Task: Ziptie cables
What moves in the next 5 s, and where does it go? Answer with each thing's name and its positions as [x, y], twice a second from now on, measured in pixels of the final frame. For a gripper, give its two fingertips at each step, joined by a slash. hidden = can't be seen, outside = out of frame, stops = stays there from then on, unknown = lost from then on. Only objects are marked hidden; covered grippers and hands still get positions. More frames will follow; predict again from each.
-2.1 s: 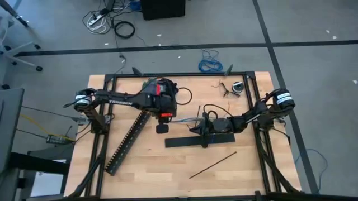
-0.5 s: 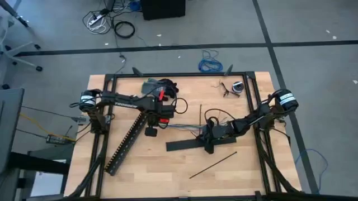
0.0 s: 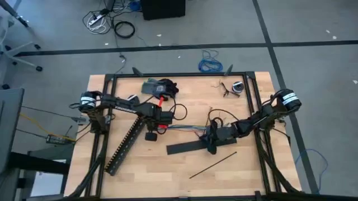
left gripper: [162, 129]/[162, 125] [162, 131]/[163, 123] [173, 122]/[173, 114] [190, 110]/[191, 106] [200, 109]/[200, 108] [200, 110]/[200, 108] [202, 108]/[201, 103] [203, 108]/[203, 103] [202, 109]/[204, 104] [203, 112]/[205, 108] [204, 117]/[206, 114]

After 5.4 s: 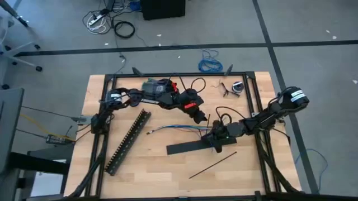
black zip tie: [206, 131] [206, 131] [206, 131] [205, 131] [204, 130] [200, 128] [200, 126] [199, 125] stops
left gripper: [205, 121]/[208, 119] [206, 122]/[210, 119] [207, 122]/[214, 119] [206, 123]/[210, 121] [204, 123]/[206, 121] [199, 119]/[201, 117] [197, 115]/[200, 114] [196, 112]/[198, 111] [195, 108]/[197, 107] stops
right gripper: [201, 139]/[201, 137] [201, 139]/[201, 137] [201, 139]/[201, 137] [201, 139]/[201, 137] [201, 138]/[201, 137] [200, 135]/[200, 133] [200, 134]/[200, 132] stops

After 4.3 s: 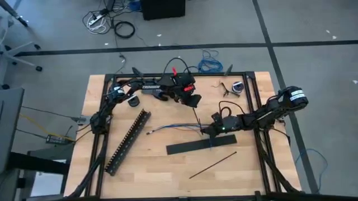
left gripper: [194, 108]/[196, 107] [194, 110]/[196, 109] [193, 107]/[195, 106] [194, 107]/[196, 106] [194, 107]/[196, 106] [201, 108]/[204, 108] [202, 114]/[204, 113] stops

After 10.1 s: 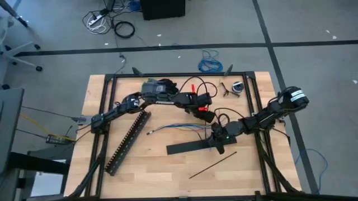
black zip tie: [205, 133] [205, 133] [205, 134] [205, 133] [205, 135] [204, 136] [204, 138] [204, 140] [206, 141] [210, 136] [209, 134]
left gripper: [204, 120]/[206, 119] [199, 116]/[204, 116] [197, 116]/[204, 116] [195, 108]/[203, 111] [185, 103]/[192, 104] [174, 98]/[181, 97] [169, 99]/[175, 97] [166, 101]/[171, 98] [164, 104]/[169, 101] [168, 111]/[169, 109] [167, 119]/[167, 117]
right gripper: [203, 141]/[203, 140] [203, 141]/[203, 140] [203, 142]/[203, 140] [203, 142]/[203, 140] [201, 143]/[201, 141] [198, 143]/[198, 142] [199, 147]/[199, 145] [201, 150]/[201, 149] [203, 152]/[204, 150] [210, 143]/[210, 141] [210, 140]/[210, 136]

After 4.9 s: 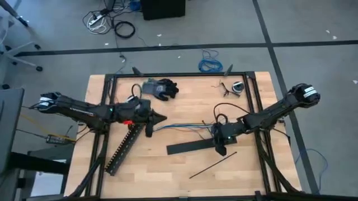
left gripper: [167, 119]/[167, 117] [166, 119]/[166, 117] [182, 102]/[181, 97] [199, 109]/[200, 104] [207, 115]/[209, 110] [200, 118]/[205, 114] [193, 120]/[200, 118] [190, 124]/[198, 122] [195, 127]/[200, 125] [197, 130]/[201, 127] [197, 130]/[201, 127]
right gripper: [211, 141]/[211, 137] [206, 136]/[206, 134] [203, 134]/[203, 132] [204, 136]/[204, 135] [205, 138]/[205, 137] stops

